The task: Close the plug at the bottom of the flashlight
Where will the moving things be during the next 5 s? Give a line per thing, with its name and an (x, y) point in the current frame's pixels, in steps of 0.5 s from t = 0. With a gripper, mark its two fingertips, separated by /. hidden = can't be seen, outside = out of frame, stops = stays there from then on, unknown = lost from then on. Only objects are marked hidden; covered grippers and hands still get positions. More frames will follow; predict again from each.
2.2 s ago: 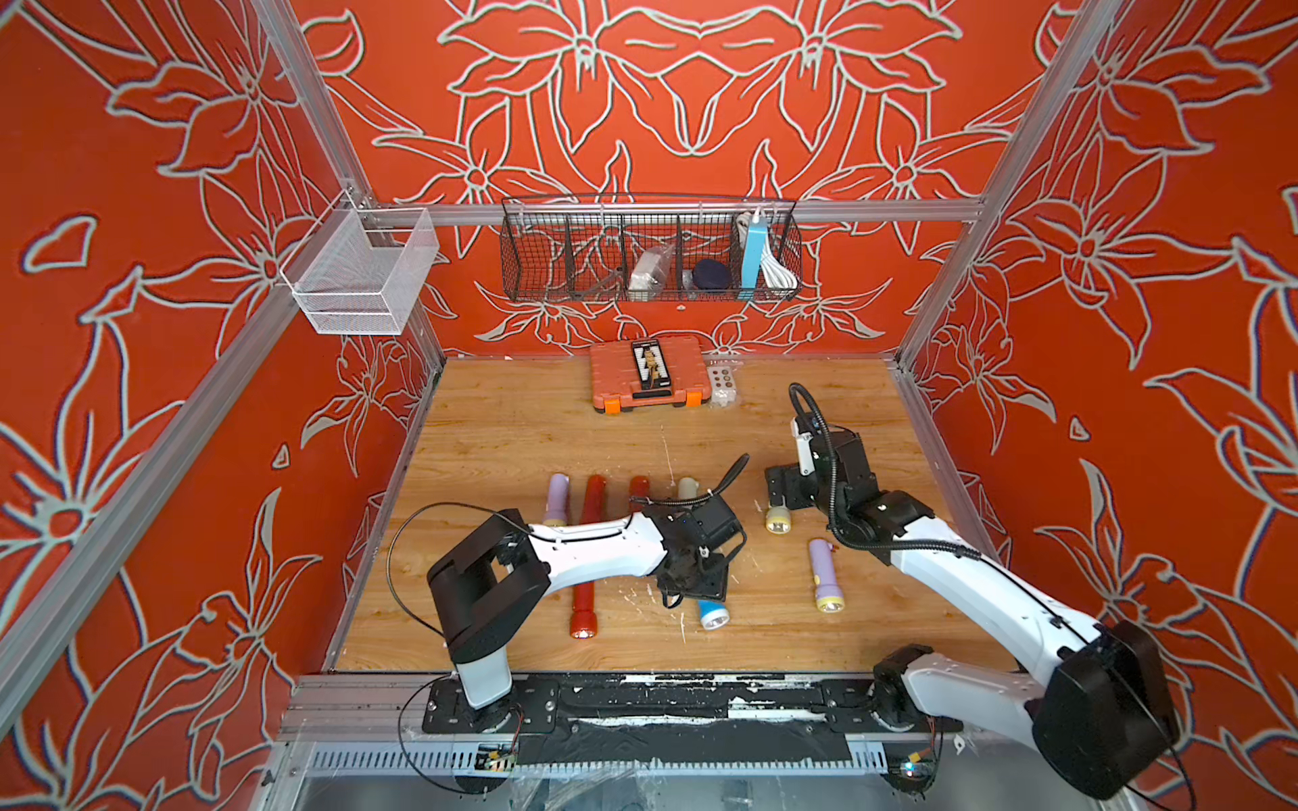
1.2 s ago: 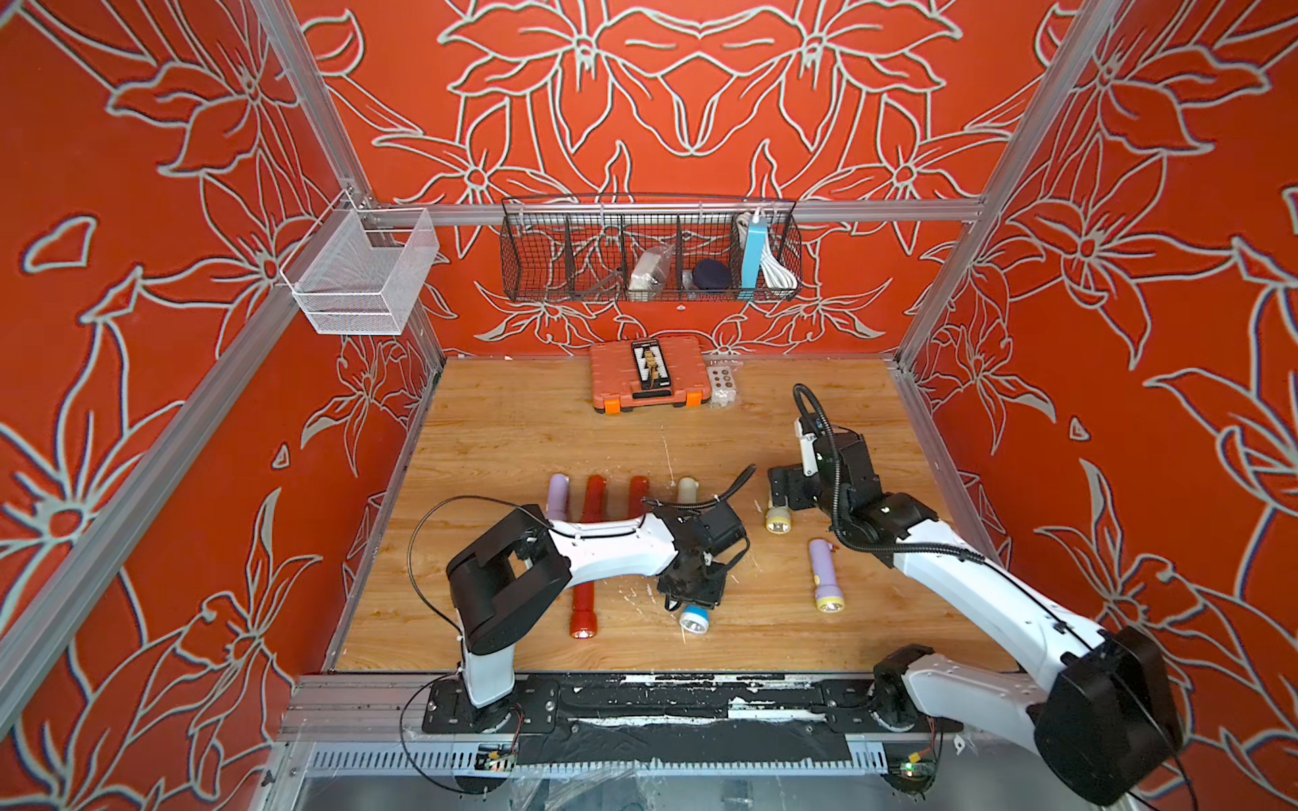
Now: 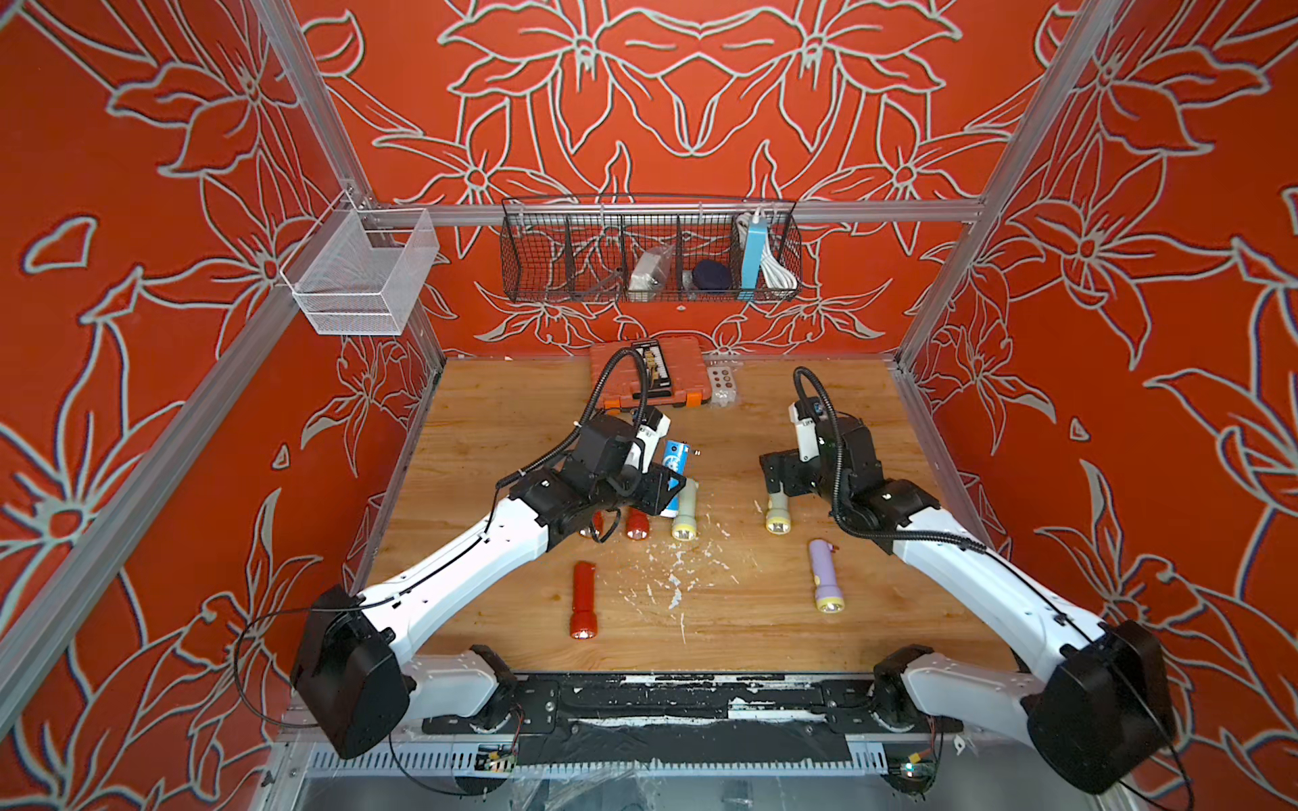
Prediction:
blue flashlight: (671, 478) (668, 498) (672, 520) (673, 526) (673, 532) (671, 535) (668, 537) (664, 542) (658, 548) (659, 541) (660, 527)
robot's left gripper: (669, 477)/(684, 482) (667, 492)/(677, 505) (675, 511)/(679, 531) (679, 519)/(680, 540) (680, 525)/(681, 546) (679, 527)/(680, 548) (675, 529)/(677, 550) (671, 532)/(674, 552) (664, 539)/(668, 560) (668, 530)/(670, 552) (669, 520)/(671, 544)
robot's right gripper: (762, 457)/(812, 448) (721, 457)/(755, 434) (711, 478)/(708, 444) (695, 499)/(683, 467) (689, 507)/(676, 478) (686, 512)/(674, 487) (681, 517)/(668, 495) (673, 518)/(666, 508) (666, 517)/(662, 512) (655, 483)/(654, 481) (667, 453)/(667, 452)

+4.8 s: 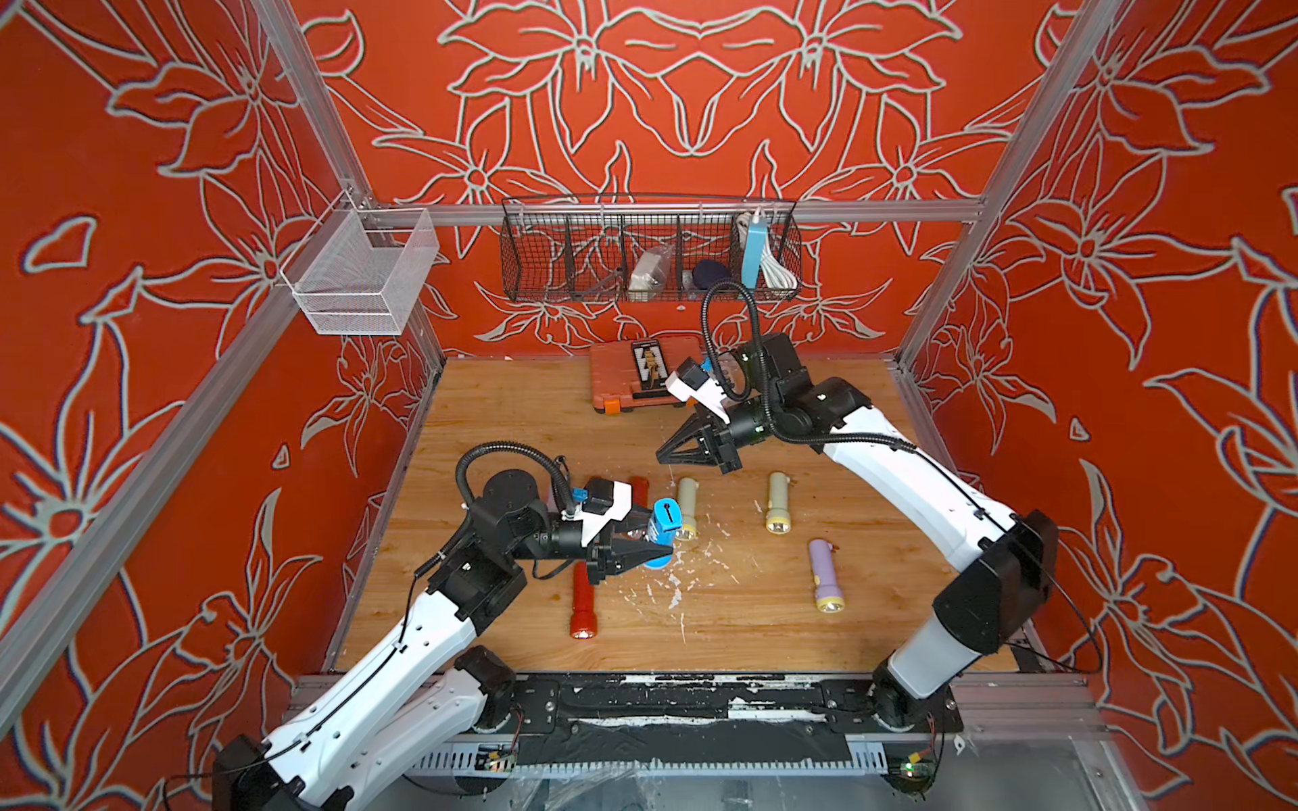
blue flashlight: (661, 535) (659, 515) (636, 531) (610, 568) (622, 588) (641, 596) stops
robot's left gripper: (670, 524)/(671, 549) (662, 506)/(670, 525) (629, 519)/(645, 524) (605, 571)/(623, 568) (613, 597)/(631, 595) (633, 598)/(652, 597) (633, 604)/(652, 604) (627, 591)/(658, 590) (680, 522)/(709, 529) (761, 484)/(787, 494) (763, 482)/(796, 496)
robot's right gripper: (659, 459)/(658, 458) (703, 472)/(722, 457) (769, 471)/(820, 457) (776, 468)/(830, 458) (776, 469)/(829, 459) (777, 469)/(829, 459) (777, 468)/(830, 458) (778, 468)/(831, 459) (797, 474)/(851, 474) (835, 471)/(888, 484) (828, 473)/(879, 487)

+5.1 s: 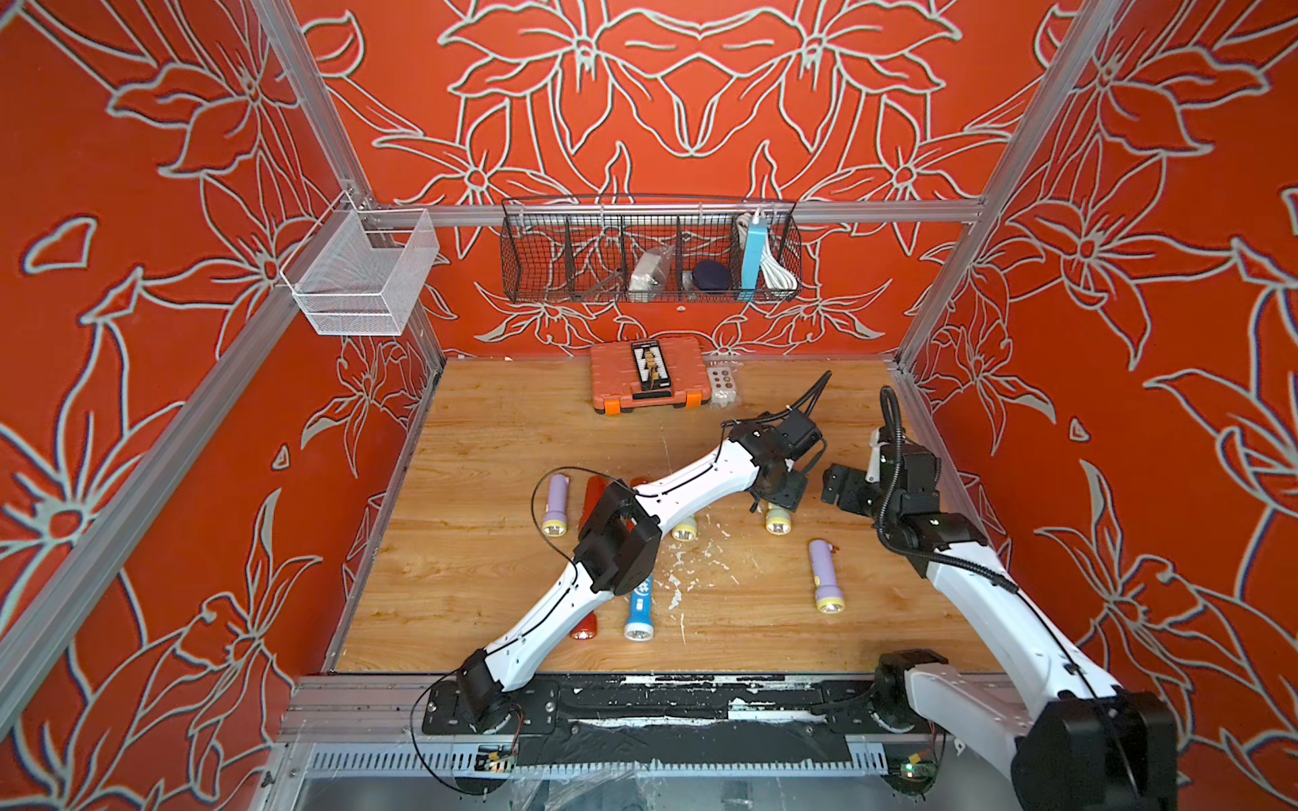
pale green flashlight: (777, 503) (779, 503) (773, 500) (754, 481) (723, 449) (691, 488) (659, 529) (656, 555) (654, 566) stops
robot's left gripper: (761, 484)/(794, 498) (766, 498)/(793, 511) (770, 501)/(786, 508) (746, 473)/(764, 478) (723, 444)/(741, 449) (683, 472)/(697, 481) (665, 519)/(674, 538) (658, 551)/(662, 575) stops
robot's right gripper: (827, 473)/(878, 486) (829, 472)/(879, 485) (828, 471)/(878, 485) (816, 462)/(863, 476) (795, 443)/(833, 451) (757, 435)/(778, 439) (706, 464)/(713, 448) (696, 522)/(683, 488) (688, 544)/(671, 510) (678, 552)/(664, 525) (671, 550)/(662, 530)

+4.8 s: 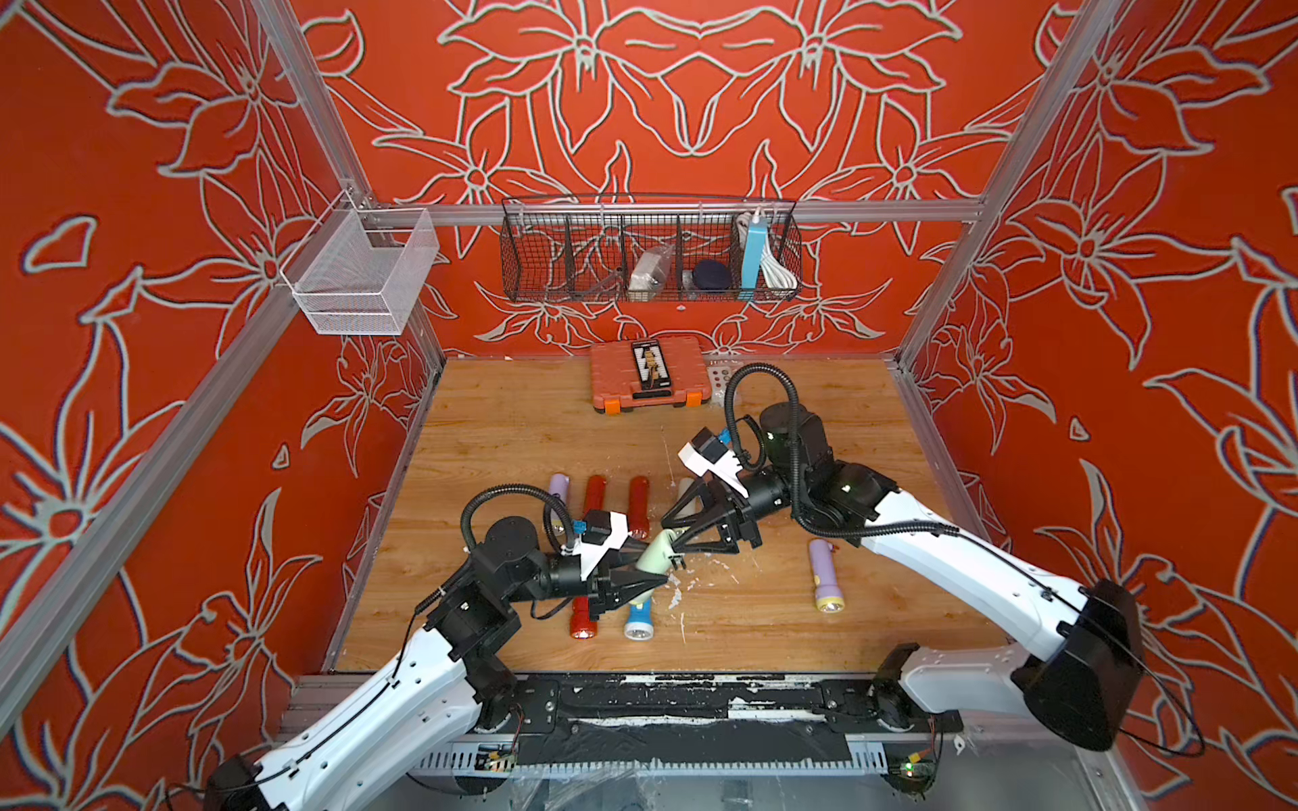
pale green flashlight: (651, 568) (644, 573) (644, 575) (645, 575) (643, 565) (637, 541) (624, 518) (634, 531) (666, 566) (693, 593) (704, 594)
robot's left gripper: (662, 554)/(665, 577) (656, 558)/(660, 582) (656, 560)/(659, 584) (655, 558)/(658, 581) (654, 539)/(656, 568) (655, 530)/(659, 557) (623, 502)/(637, 515) (627, 530)/(643, 532) (649, 579)/(667, 580) (682, 593)/(702, 593) (693, 593)/(713, 594)
robot's right gripper: (673, 549)/(662, 527) (663, 556)/(653, 537) (657, 549)/(651, 539) (651, 541)/(650, 540) (641, 525)/(640, 524) (655, 491)/(656, 490) (722, 490)/(749, 475) (777, 492)/(832, 483) (786, 502)/(841, 495) stops

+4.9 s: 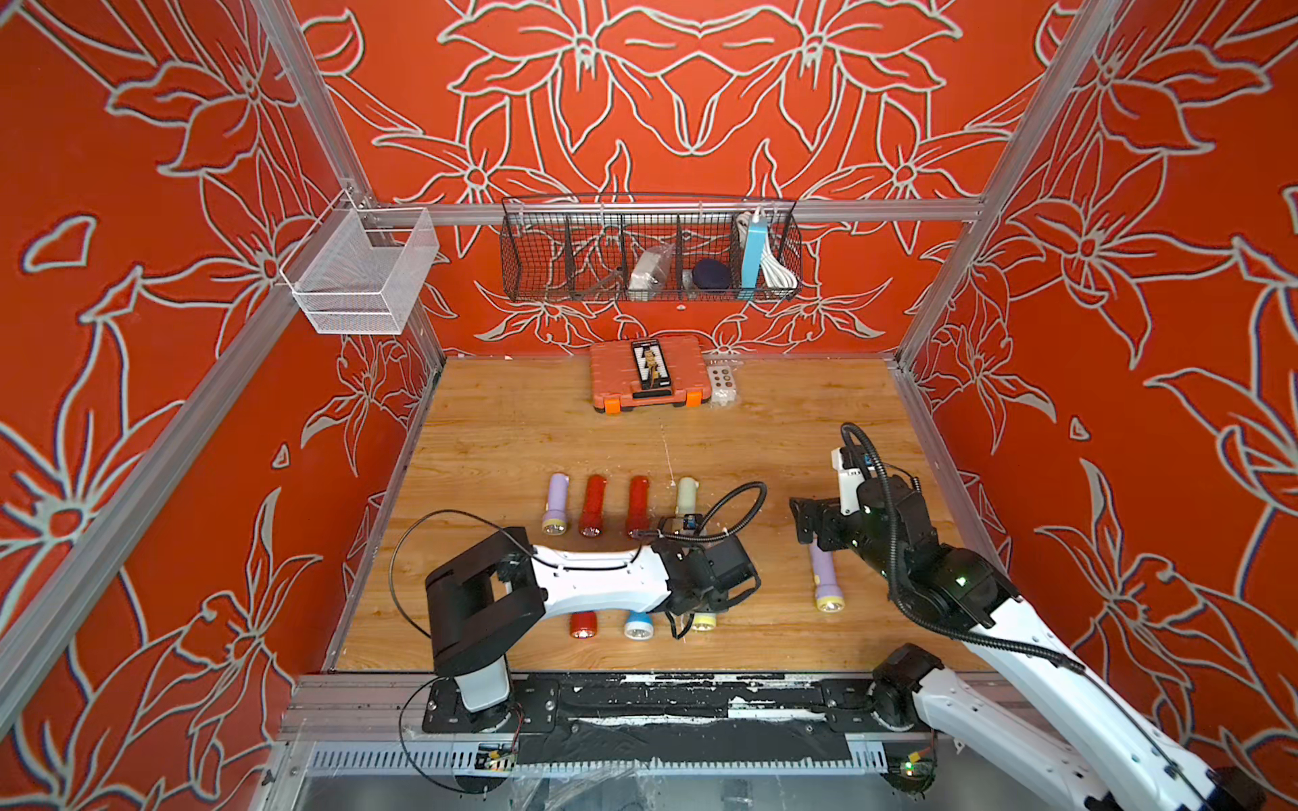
purple flashlight: (825, 576) (825, 576) (825, 576) (825, 576) (825, 576) (825, 576) (825, 576) (819, 570) (788, 501) (748, 452) (724, 480)
robot's left gripper: (693, 590)/(712, 590) (692, 595)/(713, 596) (688, 586)/(721, 588) (649, 489)/(702, 487) (614, 458)/(663, 459) (614, 452)/(661, 453) (612, 454)/(657, 452) (611, 454)/(656, 450) (621, 458)/(660, 447) (655, 466)/(674, 443) (668, 468)/(674, 444)
robot's right gripper: (793, 500)/(847, 494) (796, 500)/(851, 495) (798, 498)/(854, 495) (787, 504)/(841, 499) (798, 524)/(843, 519) (811, 556)/(845, 556) (814, 567)/(837, 569) (809, 561)/(830, 561) (778, 481)/(797, 476) (731, 450)/(747, 436) (706, 478)/(719, 459)

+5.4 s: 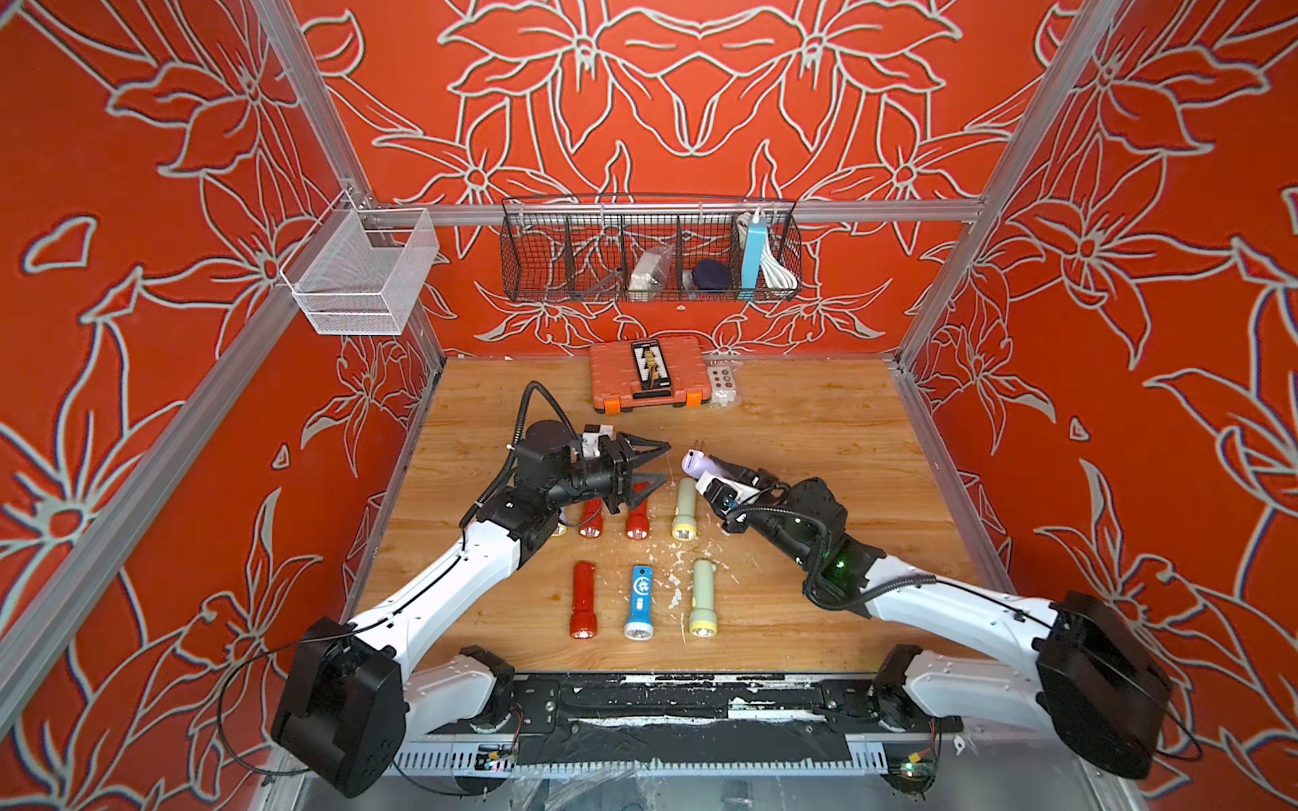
purple flashlight: (714, 485) (706, 483) (706, 482) (707, 481) (708, 480) (709, 479) (710, 477) (709, 470) (721, 470) (746, 485) (751, 500)
robot's left gripper: (665, 476)/(668, 447) (672, 479)/(674, 450) (675, 478)/(678, 450) (679, 477)/(682, 450) (681, 469)/(682, 453) (683, 473)/(685, 454) (685, 467)/(685, 460) (680, 471)/(680, 469) (642, 433)/(643, 432) (614, 450)/(621, 448) (574, 445)/(619, 438)
robot's right gripper: (697, 478)/(709, 459) (687, 478)/(699, 459) (687, 473)/(700, 453) (684, 477)/(696, 458) (688, 475)/(701, 456) (687, 476)/(699, 458) (691, 472)/(704, 454) (689, 463)/(703, 445) (701, 454)/(717, 438) (749, 468)/(768, 459) (744, 489)/(763, 487)

